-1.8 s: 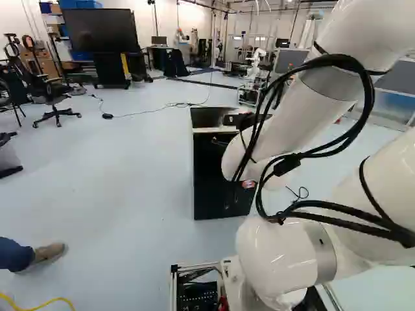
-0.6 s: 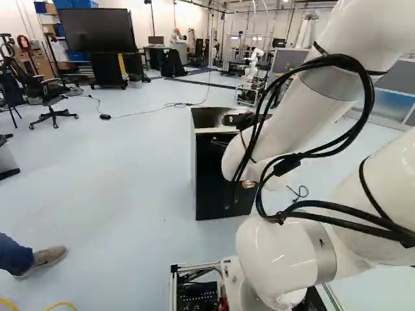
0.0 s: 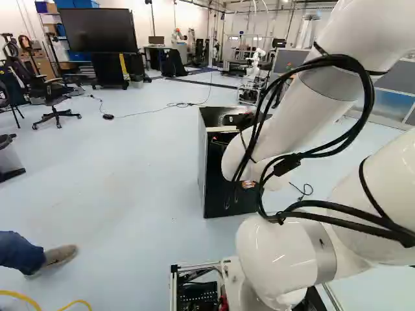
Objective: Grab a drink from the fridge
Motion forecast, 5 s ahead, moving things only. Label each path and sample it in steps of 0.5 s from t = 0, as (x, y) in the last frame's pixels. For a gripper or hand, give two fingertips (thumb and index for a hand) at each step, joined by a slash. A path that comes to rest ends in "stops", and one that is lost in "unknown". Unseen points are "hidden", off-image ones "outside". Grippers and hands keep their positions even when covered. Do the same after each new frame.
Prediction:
black mini fridge door: (238, 174) (244, 170) (245, 169) (246, 168) (248, 166) stops
robot's right gripper: (215, 139)/(243, 139) (215, 139)/(243, 139) (215, 139)/(243, 139) (215, 139)/(243, 139) (215, 139)/(243, 139) (215, 139)/(243, 139) (214, 138)/(242, 138) (210, 135)/(238, 136) (205, 136)/(232, 137) (202, 135)/(228, 137) (203, 133)/(228, 137)

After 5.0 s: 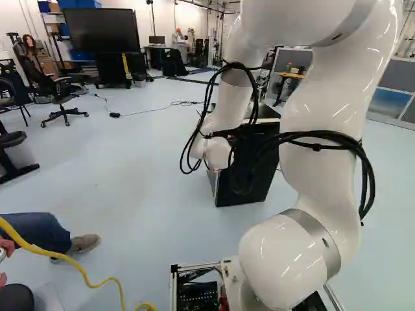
human hand (as seen in image) on the left: (0, 278)/(4, 274) (0, 277)/(4, 273) (0, 277)/(4, 273) (0, 276)/(5, 272) (1, 274)/(6, 270) stops
robot's right gripper: (203, 133)/(228, 137) (207, 133)/(230, 138) (212, 133)/(234, 139) (217, 129)/(238, 137) (220, 127)/(240, 136) stops

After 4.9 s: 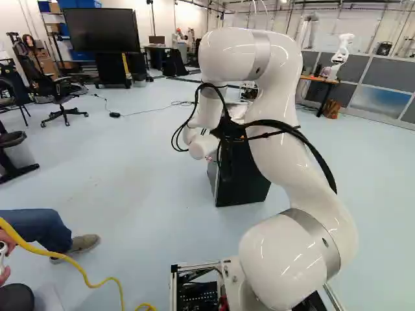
black mini fridge door: (248, 165) (250, 168) (252, 171) (254, 174) (257, 177) (261, 179) (267, 182) (276, 184) (286, 184) (293, 184) (298, 183)
robot's right gripper: (223, 127)/(242, 137) (225, 128)/(244, 138) (228, 131)/(248, 142) (232, 136)/(253, 147) (239, 142)/(262, 153) (250, 146)/(274, 159) (263, 151)/(288, 166) (280, 157)/(306, 175) (300, 161)/(324, 183) (312, 159)/(332, 183) (314, 156)/(334, 180)

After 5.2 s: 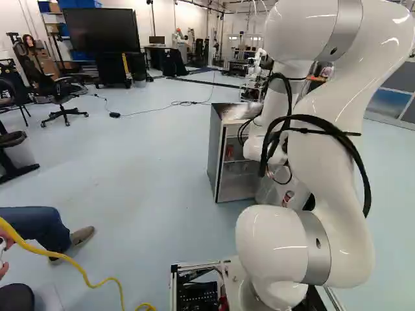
black mini fridge door: (300, 183) (306, 181) (311, 179) stops
human hand (as seen in image) on the right: (1, 240)/(6, 248) (1, 241)/(7, 249) (1, 241)/(7, 249) (1, 241)/(7, 249) (1, 242)/(6, 250) (1, 243)/(5, 251) (2, 245)/(8, 251) (2, 252)/(8, 259) (1, 262)/(4, 270) (1, 273)/(5, 282) (4, 280)/(12, 290)
human hand (as seen in image) on the left: (1, 266)/(6, 263) (1, 267)/(6, 264) (1, 268)/(6, 264) (1, 268)/(6, 264) (1, 268)/(6, 265) (1, 270)/(5, 266) (1, 272)/(5, 269) (0, 282)/(4, 278) (0, 293)/(2, 289) (0, 303)/(2, 301) (1, 310)/(6, 308)
robot's right gripper: (317, 155)/(336, 180) (328, 154)/(344, 178) (338, 153)/(351, 177) (347, 151)/(358, 176) (344, 153)/(358, 178) (331, 145)/(353, 167) (310, 137)/(337, 155) (284, 137)/(312, 149) (266, 138)/(293, 147) (249, 142)/(274, 146) (241, 146)/(264, 149)

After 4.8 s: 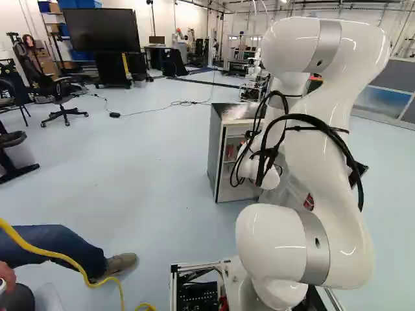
black mini fridge door: (313, 178) (313, 178) (313, 178) (313, 178) (313, 178) (313, 178) (314, 180) (318, 184) (322, 187) stops
human hand (as seen in image) on the right: (3, 281)/(10, 290) (5, 279)/(14, 289) (5, 276)/(15, 285) (3, 272)/(12, 281) (3, 271)/(11, 280) (2, 272)/(10, 281) (1, 278)/(6, 287) outside outside outside (12, 306)/(23, 310)
human hand (as seen in image) on the left: (0, 310)/(4, 308) (2, 310)/(8, 308) (2, 308)/(10, 305) (1, 304)/(7, 299) (1, 302)/(6, 298) (0, 303)/(5, 299) (0, 305)/(5, 301) outside outside outside outside
robot's right gripper: (242, 144)/(266, 148) (240, 149)/(263, 152) (239, 154)/(262, 157) (238, 159)/(260, 162) stops

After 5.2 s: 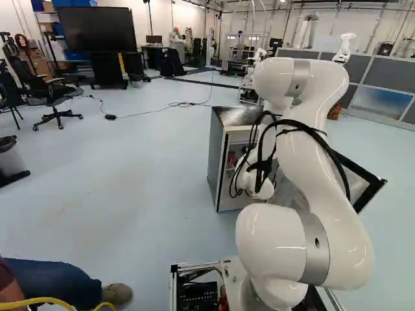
human hand (as seen in image) on the right: (12, 306)/(23, 310) (17, 303)/(30, 308) (23, 299)/(36, 307) (17, 297)/(29, 304) (11, 296)/(21, 301) (14, 310)/(27, 309) (9, 310)/(21, 310) (3, 310)/(13, 310) stops
robot's right gripper: (239, 161)/(261, 164) (239, 161)/(262, 164) (240, 160)/(262, 163) (243, 159)/(265, 163) (242, 156)/(264, 159) (238, 155)/(258, 157) (231, 157)/(250, 158) (224, 159)/(242, 158) (227, 158)/(245, 156) (232, 156)/(249, 155) (229, 156)/(245, 153)

